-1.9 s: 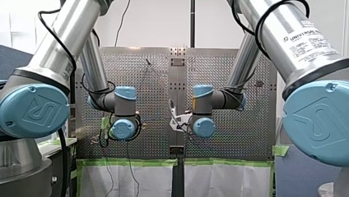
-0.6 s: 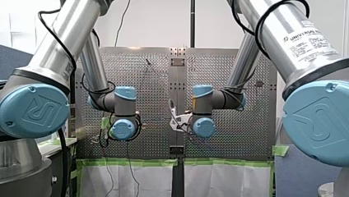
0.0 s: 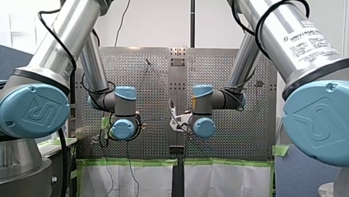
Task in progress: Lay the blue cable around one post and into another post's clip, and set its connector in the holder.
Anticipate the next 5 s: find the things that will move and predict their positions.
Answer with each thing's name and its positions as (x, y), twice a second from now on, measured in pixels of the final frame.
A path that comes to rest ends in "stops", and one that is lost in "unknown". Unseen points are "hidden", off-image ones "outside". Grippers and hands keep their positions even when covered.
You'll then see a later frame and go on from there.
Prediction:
blue cable: (128, 150) (128, 150) (128, 150) (128, 150) (128, 151) (129, 152) (131, 151) (134, 149) (138, 143) (143, 131) (145, 120)
robot's left gripper: (137, 120) (137, 120) (137, 120) (137, 120) (137, 120) (137, 128) (139, 135) (143, 130) (148, 113) (149, 93) (147, 73)
robot's right gripper: (189, 117) (189, 117) (189, 117) (189, 117) (189, 117) (186, 123) (184, 135) (185, 130) (181, 109) (183, 85) (185, 61)

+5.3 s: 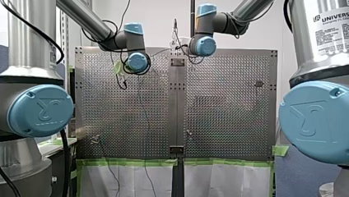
blue cable: (145, 113) (139, 106) (134, 104) (133, 105) (134, 106) (134, 107) (136, 107) (137, 109) (140, 112) (138, 116) (135, 118)
robot's left gripper: (142, 61) (133, 36) (129, 33) (132, 45) (132, 57) (135, 59) (136, 63) (138, 71) (140, 71) (140, 71) (143, 69)
robot's right gripper: (183, 47) (178, 46) (173, 56) (175, 55) (177, 46) (177, 41) (179, 35) (185, 45) (186, 56) (196, 67) (206, 89)

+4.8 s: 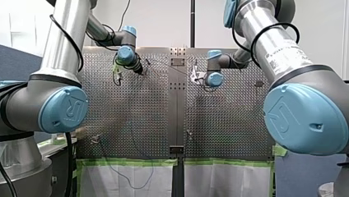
blue cable: (133, 118) (137, 118) (143, 114) (152, 109) (159, 109) (161, 110) (164, 112) stops
robot's right gripper: (203, 80) (208, 106) (212, 130) (219, 154) (224, 172) (226, 182) (230, 195) outside outside (224, 184) (228, 180)

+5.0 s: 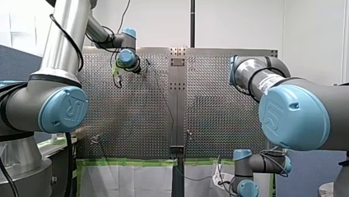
robot's left gripper: (138, 69) (138, 69) (138, 70) (139, 70) (137, 75) (136, 72) (134, 77) (132, 64) (132, 50) (138, 46) (137, 38)
robot's right gripper: (228, 180) (224, 164) (220, 145) (221, 131) (220, 115) (221, 119) (221, 126) stops

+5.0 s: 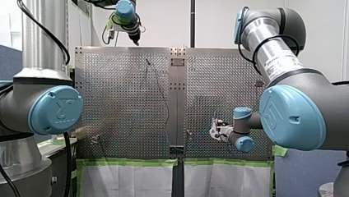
robot's left gripper: (137, 38) (136, 38) (135, 42) (134, 44) (134, 44) (134, 44) (134, 44) (135, 44) (140, 43) (150, 64) (161, 87)

